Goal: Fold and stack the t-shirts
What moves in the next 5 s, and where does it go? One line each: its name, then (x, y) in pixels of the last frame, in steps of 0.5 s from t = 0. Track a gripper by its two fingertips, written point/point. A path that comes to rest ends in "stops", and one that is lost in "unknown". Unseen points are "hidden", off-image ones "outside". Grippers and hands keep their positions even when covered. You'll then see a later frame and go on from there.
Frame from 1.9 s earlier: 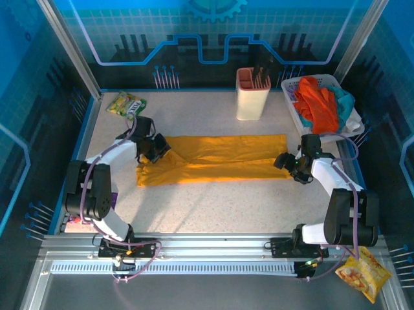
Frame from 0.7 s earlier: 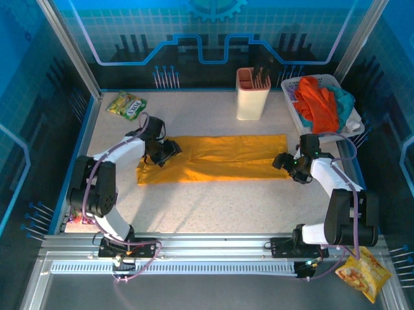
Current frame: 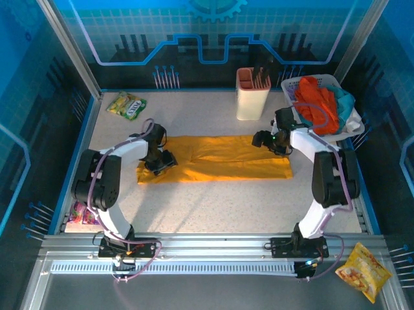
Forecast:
mustard yellow t-shirt: (213, 159) (213, 156) (211, 157) (208, 157) (202, 161) (199, 165) (199, 167) (199, 167) (199, 167) (204, 164) (210, 159)
robot's left gripper: (164, 172)/(174, 167) (165, 168)/(175, 164) (165, 160)/(175, 157) (166, 149)/(175, 146) (179, 138)/(188, 135) (195, 135)/(203, 132) (184, 117)/(194, 114) (156, 146)/(176, 137) (152, 176)/(171, 167) (158, 188)/(177, 177) (165, 192)/(182, 182)
robot's right gripper: (255, 144)/(271, 150) (251, 143)/(267, 150) (249, 145)/(263, 152) (236, 160)/(251, 167) (209, 181)/(225, 186) (184, 191)/(200, 196) (194, 171)/(213, 172) (195, 144)/(214, 143) (193, 145)/(211, 143) (199, 136)/(215, 136) (207, 115)/(221, 120)

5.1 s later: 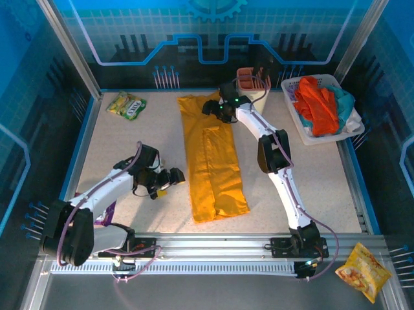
mustard yellow t-shirt: (212, 158) (212, 158) (212, 158) (212, 158) (212, 158) (212, 158) (211, 159) (211, 161) (210, 156) (209, 143) (208, 138)
robot's left gripper: (167, 193)/(183, 182) (172, 202)/(183, 194) (184, 210)/(190, 206) (191, 225)/(197, 222) (192, 224)/(197, 222) (193, 221)/(201, 217) (195, 220)/(198, 218) (193, 222)/(193, 222) (193, 210)/(193, 210) (190, 167)/(190, 167) (188, 147)/(189, 147)
robot's right gripper: (205, 113)/(219, 118) (196, 116)/(215, 117) (212, 136)/(232, 131) (238, 174)/(257, 172) (240, 190)/(256, 190) (245, 208)/(254, 208) (243, 210)/(248, 210) (242, 221)/(242, 221) (240, 201)/(241, 201) (232, 164)/(232, 164) (229, 140)/(229, 140)

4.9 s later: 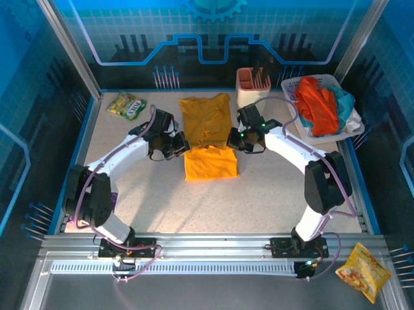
mustard yellow t-shirt: (208, 138) (208, 135) (208, 135) (208, 134) (208, 134) (208, 134) (208, 135) (205, 143) (201, 154) (199, 160) (199, 160)
robot's left gripper: (188, 150)/(189, 150) (190, 142)/(190, 142) (190, 137)/(190, 137) (181, 146)/(191, 139) (199, 163)/(208, 157) (197, 173)/(205, 168) (191, 172)/(200, 167) (189, 178)/(197, 174) (181, 201)/(192, 197) (172, 203)/(181, 199) (171, 205)/(179, 201)
robot's right gripper: (229, 145)/(229, 145) (227, 135)/(227, 135) (226, 133)/(226, 133) (222, 137)/(236, 142) (215, 155)/(224, 160) (219, 162)/(226, 167) (228, 163)/(234, 169) (235, 169)/(244, 174) (237, 175)/(248, 180) (228, 191)/(238, 193) (225, 195)/(234, 197)

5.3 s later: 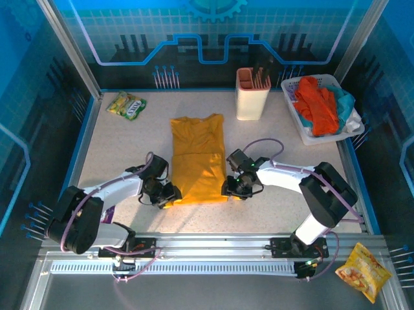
mustard yellow t-shirt: (199, 160) (199, 160) (198, 160) (197, 160) (198, 160) (201, 165) (204, 165) (203, 157) (204, 151) stops
robot's left gripper: (173, 204)/(180, 200) (174, 203)/(179, 201) (174, 203)/(179, 201) (177, 201)/(177, 201) (178, 198)/(178, 198) (185, 204)/(185, 204) (189, 206)/(189, 206) (194, 180)/(194, 180) (189, 160)/(189, 160) stops
robot's right gripper: (224, 195)/(233, 197) (222, 195)/(230, 197) (218, 196)/(223, 197) (217, 196)/(217, 196) (217, 191)/(217, 191) (226, 197)/(226, 197) (234, 197)/(234, 197) (230, 165)/(231, 165) (226, 143)/(226, 143) stops

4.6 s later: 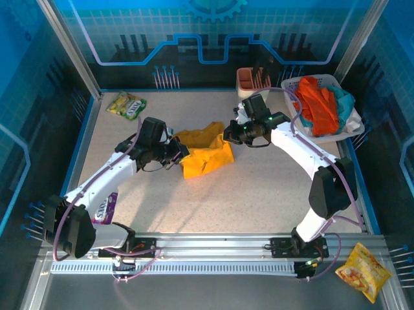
mustard yellow t-shirt: (204, 150) (204, 150) (204, 150) (204, 149) (203, 148) (203, 146) (202, 145) (202, 145) (206, 149) (210, 157) (212, 162)
robot's left gripper: (189, 155)/(189, 155) (189, 158)/(189, 158) (184, 153)/(184, 153) (181, 145)/(181, 145) (180, 139)/(180, 139) (173, 138)/(178, 131) (169, 136)/(175, 127) (197, 151)/(203, 144) (196, 158)/(202, 152) (197, 175)/(204, 169) (194, 146)/(201, 140)
robot's right gripper: (224, 139)/(224, 139) (224, 141)/(225, 141) (224, 137)/(225, 137) (220, 130)/(220, 131) (216, 127)/(216, 127) (209, 120)/(214, 124) (208, 124)/(220, 132) (208, 132)/(218, 139) (211, 144)/(220, 151) (218, 162)/(228, 168) (214, 139)/(225, 145)

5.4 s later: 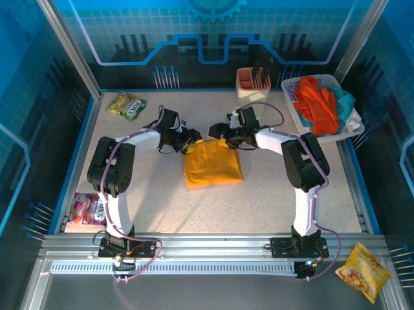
mustard yellow t-shirt: (212, 162) (213, 160) (214, 159) (214, 159) (214, 159) (215, 158) (199, 158) (171, 156) (143, 155) (133, 154) (127, 154)
robot's left gripper: (195, 148)/(202, 141) (188, 146)/(193, 139) (174, 140)/(182, 131) (181, 161)/(192, 154) (187, 164)/(196, 159) (193, 162)/(197, 160) (177, 157)/(177, 157) (139, 152)/(139, 152) (117, 150)/(117, 150) (110, 148)/(110, 148) (101, 146)/(108, 148)
robot's right gripper: (208, 135)/(219, 142) (213, 131)/(222, 139) (218, 124)/(226, 132) (230, 127)/(239, 135) (237, 143)/(247, 151) (239, 143)/(248, 151) (242, 145)/(250, 154) (242, 146)/(250, 154) (241, 147)/(250, 156) stops

